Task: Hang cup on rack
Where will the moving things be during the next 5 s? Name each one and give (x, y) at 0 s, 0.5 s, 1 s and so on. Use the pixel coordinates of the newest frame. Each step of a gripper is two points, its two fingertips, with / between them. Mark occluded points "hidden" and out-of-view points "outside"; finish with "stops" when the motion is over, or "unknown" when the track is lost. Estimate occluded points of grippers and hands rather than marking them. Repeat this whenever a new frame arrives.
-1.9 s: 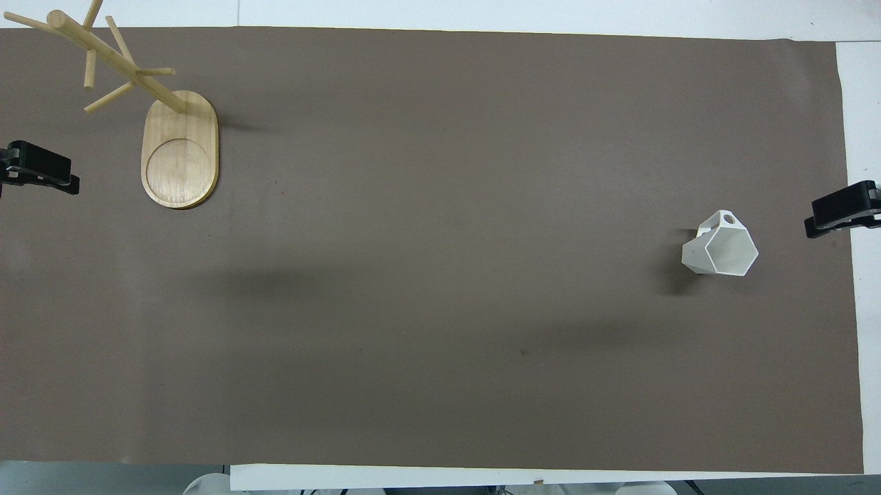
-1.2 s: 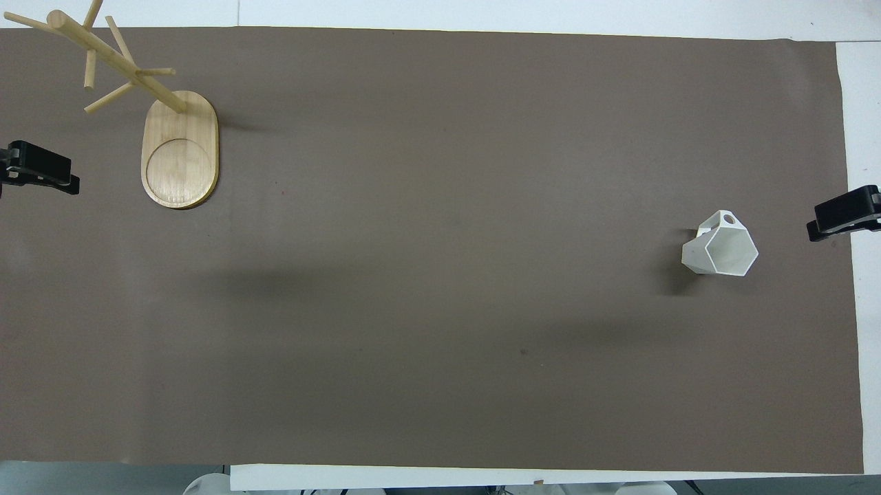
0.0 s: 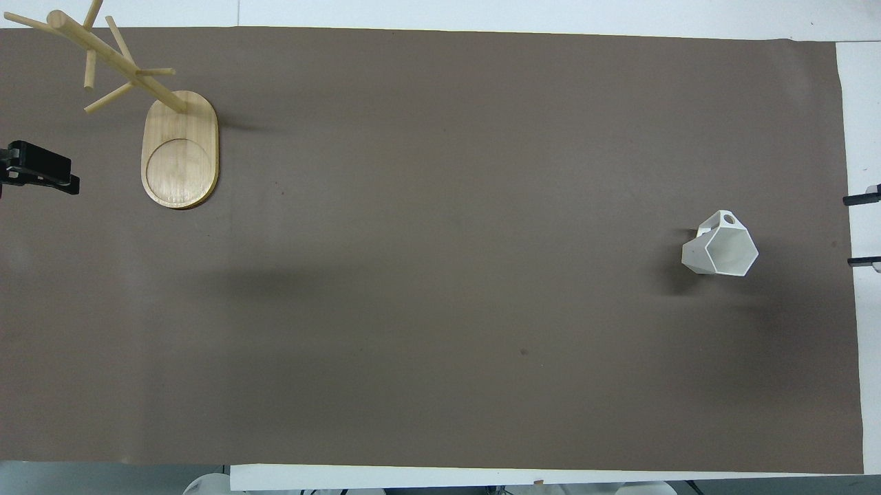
white hexagonal cup: (721, 246) (721, 246) (721, 246) (720, 247) (718, 248) (701, 239) (603, 198) (466, 170) (377, 180) (347, 194) (348, 194)
robot's left gripper: (66, 185)/outside (66, 185)/outside (66, 185)/outside (66, 185)/outside (66, 185)/outside (66, 185)/outside (66, 185)/outside (78, 187)/(5, 191) (204, 178)/(133, 200) (311, 185)/(252, 216) (332, 198)/(279, 227)
robot's right gripper: (832, 211)/(838, 266) (747, 225)/(751, 274) (722, 230)/(727, 279) (718, 233)/(723, 283) (707, 234)/(713, 283) (688, 237)/(695, 277) (590, 173)/(596, 216) (433, 157)/(433, 202) (364, 173)/(358, 218) (344, 183)/(338, 228) (345, 182)/(339, 227)

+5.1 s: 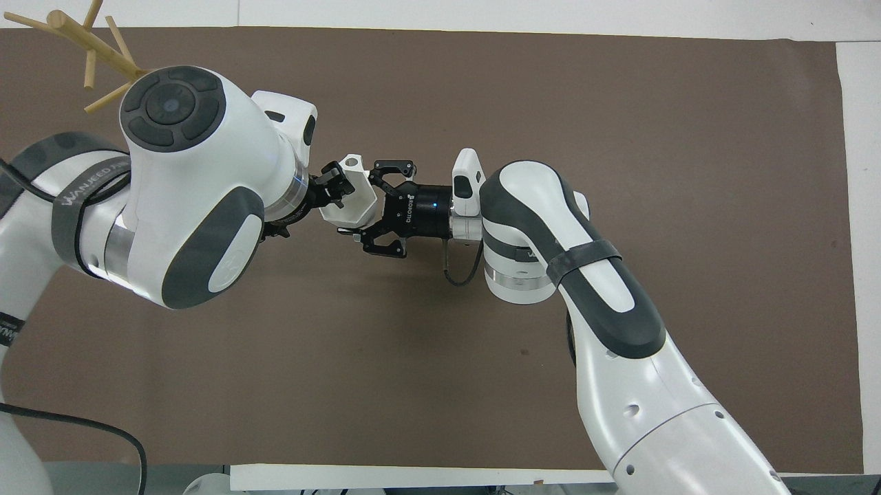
white hexagonal cup: (348, 194) (348, 194) (337, 185) (290, 128) (251, 103) (219, 98) (201, 97) (192, 95) (183, 93) (176, 95) (173, 98)
robot's left gripper: (333, 200)/(282, 228) (323, 209)/(318, 213) (319, 204)/(317, 205) (270, 149)/(268, 151) (240, 129)/(239, 131) (206, 122)/(205, 125) (189, 122)/(188, 124) (175, 117)/(174, 119) (172, 117)/(171, 119) (172, 109)/(162, 137) (167, 113)/(144, 161)
robot's right gripper: (345, 182)/(339, 227) (344, 183)/(337, 228) (357, 171)/(348, 225) (483, 143)/(484, 198) (681, 182)/(694, 237) (828, 213)/(841, 279) (865, 210)/(836, 278) (861, 225)/(790, 259) (872, 231)/(795, 251) (877, 239)/(798, 254) outside/(807, 256)

